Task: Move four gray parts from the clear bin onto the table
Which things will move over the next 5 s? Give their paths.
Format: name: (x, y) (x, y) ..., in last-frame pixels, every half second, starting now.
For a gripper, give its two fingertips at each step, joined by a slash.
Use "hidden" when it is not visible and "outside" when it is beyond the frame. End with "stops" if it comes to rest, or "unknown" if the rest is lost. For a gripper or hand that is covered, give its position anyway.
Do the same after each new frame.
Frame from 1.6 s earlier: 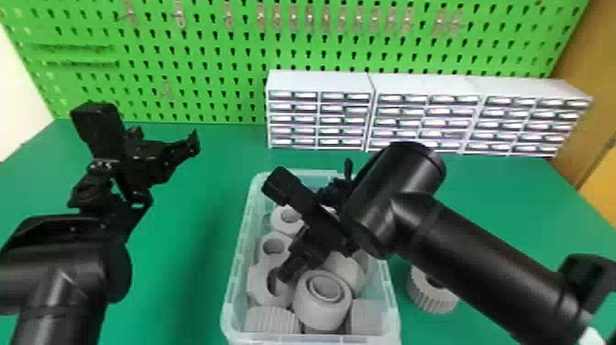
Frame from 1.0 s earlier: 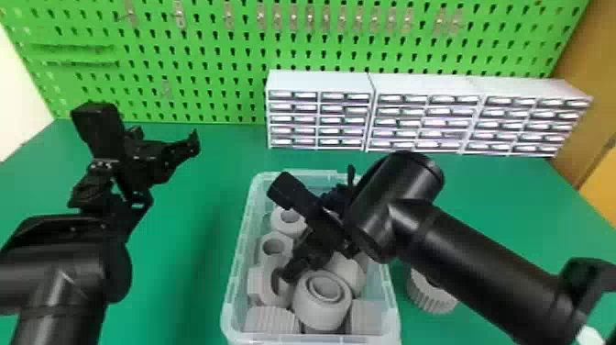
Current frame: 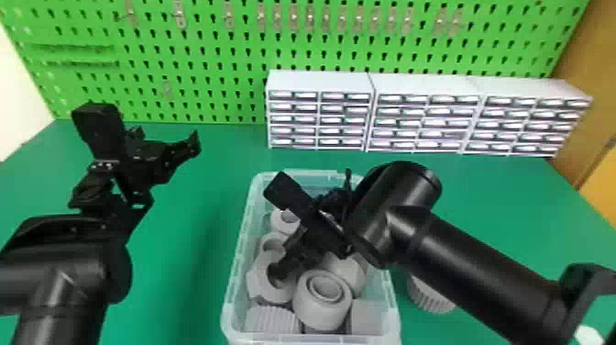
gray plastic nut: (271, 279) (273, 269) (275, 258) (282, 243) (319, 216) (367, 203) (422, 203) (470, 214) (486, 226) (488, 231) (486, 236)
robot's left gripper: (149, 129)/(199, 132) (148, 130)/(199, 133) (148, 131)/(199, 134) (148, 134)/(199, 136) (148, 135)/(198, 138) (147, 137)/(197, 140) (146, 138)/(196, 140) (149, 139)/(199, 142) (153, 143)/(202, 146) (158, 145)/(207, 149) (159, 145)/(208, 149)
robot's right gripper: (269, 271)/(283, 249) (271, 265)/(276, 256) (270, 262)/(275, 253) (281, 233)/(287, 225) (323, 206)/(330, 199) (371, 194)/(379, 189) (429, 201)/(439, 197) (484, 210)/(495, 208) (499, 221)/(510, 220) (492, 234)/(503, 234) (488, 235)/(499, 235)

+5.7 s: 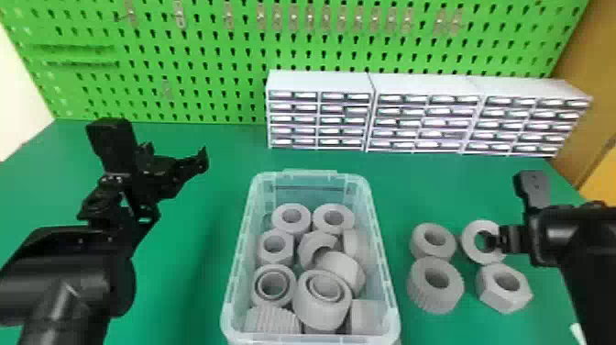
robot's left gripper: (159, 145)/(208, 149) (158, 146)/(207, 149) (158, 146)/(207, 149) (158, 148)/(206, 151) (156, 150)/(205, 153) (165, 148)/(213, 152) (176, 139)/(224, 145) (166, 130)/(216, 136) (153, 127)/(205, 133) (139, 120)/(193, 125) (138, 121)/(192, 125)
robot's right gripper: (493, 242)/(504, 242) (489, 240)/(507, 239) (486, 237)/(510, 236) (476, 204)/(506, 199) (450, 170)/(482, 167) (425, 159)/(458, 155) (434, 154)/(470, 149) (440, 151)/(477, 147) (417, 154)/(449, 150) (407, 147)/(438, 143) (414, 147)/(446, 144)

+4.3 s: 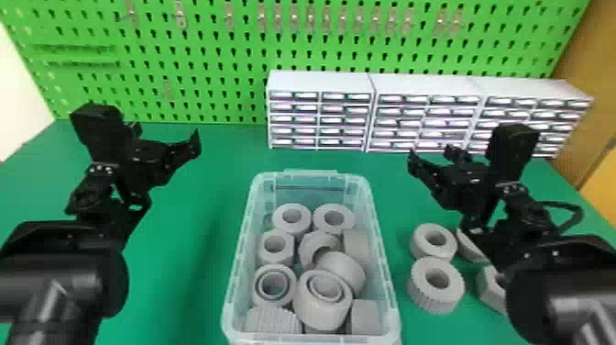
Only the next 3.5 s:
robot's left gripper: (147, 124)/(200, 131) (139, 117)/(193, 122) (145, 119)/(198, 125) (119, 134)/(174, 138) (119, 139)/(174, 144) (124, 139)/(179, 143) (127, 138)/(182, 142) (129, 137)/(184, 142)
robot's right gripper: (413, 149)/(445, 145) (409, 142)/(441, 138) (428, 155)/(461, 153) (440, 153)/(473, 151) (438, 157)/(472, 154) (437, 162)/(470, 159) (436, 166)/(470, 163) (437, 168)/(470, 165)

